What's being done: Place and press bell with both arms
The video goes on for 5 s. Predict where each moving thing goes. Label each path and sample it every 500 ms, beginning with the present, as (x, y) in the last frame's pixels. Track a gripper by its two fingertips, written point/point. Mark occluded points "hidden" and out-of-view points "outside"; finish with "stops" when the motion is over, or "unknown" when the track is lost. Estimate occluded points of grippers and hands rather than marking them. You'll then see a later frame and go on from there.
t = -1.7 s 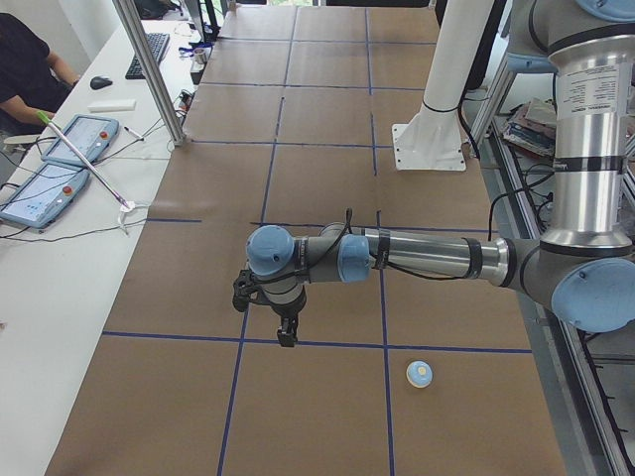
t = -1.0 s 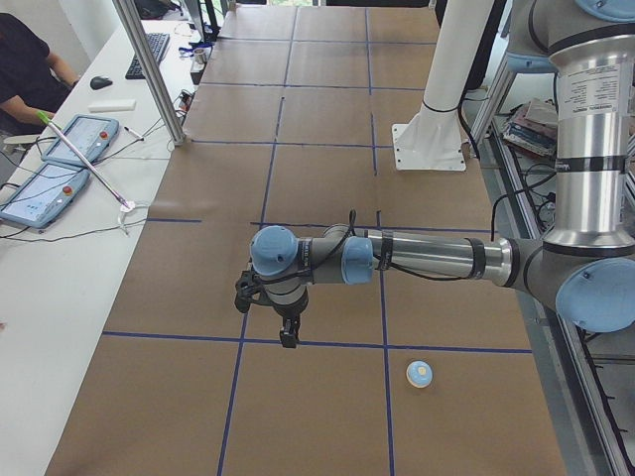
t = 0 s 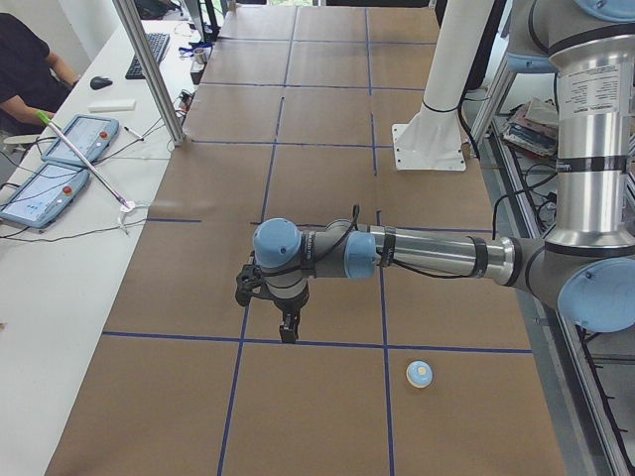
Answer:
robot's left gripper: (294, 336)/(300, 301) (297, 330)/(304, 297) (309, 340)/(315, 309) (354, 369)/(358, 336) (395, 379)/(397, 345) (409, 379)/(411, 346) (412, 383)/(415, 350) (414, 387)/(417, 355) (415, 389)/(418, 357) (415, 391)/(418, 359) (412, 382)/(414, 359)

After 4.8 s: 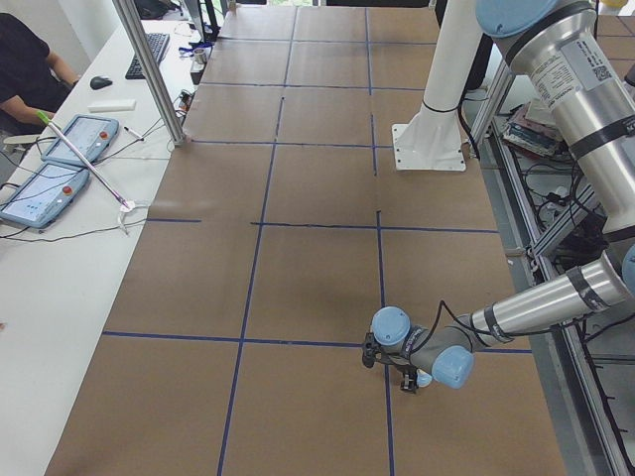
small blue bell: (420, 374) hidden hidden hidden (307, 162) (301, 147) (294, 132) (296, 134) (299, 138) stops
robot's left gripper: (413, 388)/(416, 360) (398, 356)/(401, 334) (361, 280)/(363, 260) (320, 219)/(321, 201) (302, 170)/(303, 156) (288, 148)/(289, 136) (293, 141)/(294, 131) (294, 144)/(295, 134) (296, 146)/(297, 136) (296, 147)/(297, 137) (293, 146)/(294, 132)

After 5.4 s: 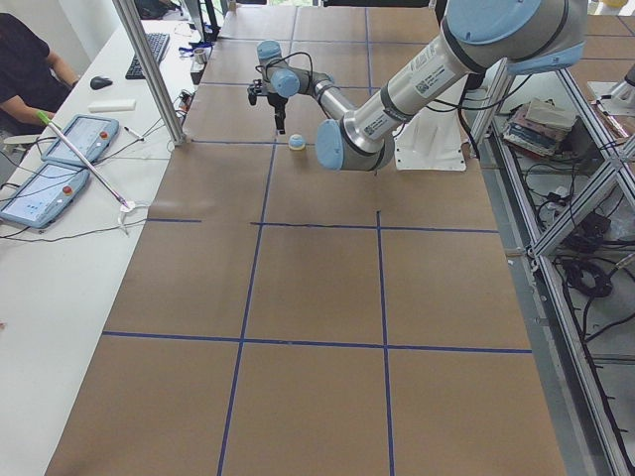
robot's left gripper: (278, 132)/(279, 116) (267, 142)/(268, 124) (256, 184)/(264, 163) (250, 260)/(265, 235) (269, 319)/(283, 288) (283, 323)/(295, 290) stops
robot's right gripper: (326, 9)/(324, 3) (322, 7)/(321, 1) (319, 6)/outside (320, 6)/outside (317, 6)/outside (307, 25)/(309, 19) (299, 71)/(302, 66) (293, 109)/(293, 108) (291, 131)/(291, 131) (292, 137)/(292, 137) (294, 138)/(294, 138)

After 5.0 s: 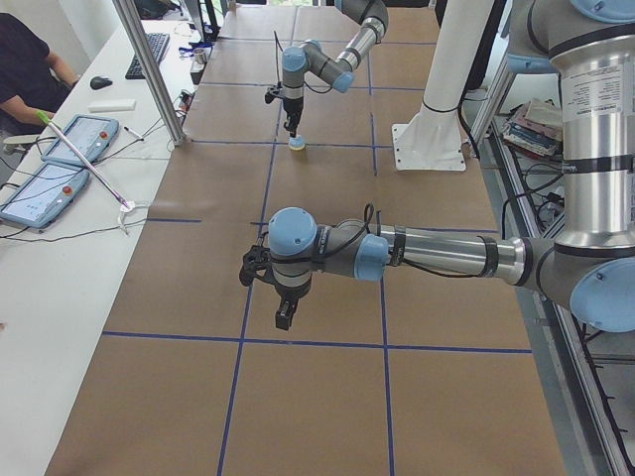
robot's left gripper: (287, 323)/(299, 290) (287, 323)/(299, 290) (287, 323)/(299, 290) (286, 322)/(298, 289) (285, 321)/(297, 288) (286, 324)/(297, 291) (295, 328)/(303, 294) (297, 322)/(303, 288) (304, 321)/(309, 287) (310, 323)/(315, 289) (311, 325)/(315, 291)
robot's right gripper: (293, 138)/(293, 138) (295, 139)/(295, 139) (291, 124)/(291, 124) (296, 85)/(296, 85) (302, 42)/(303, 38) (319, 17)/(318, 9) (330, 9)/(327, 2) (326, 8)/(324, 1) (324, 11)/(321, 4) stops

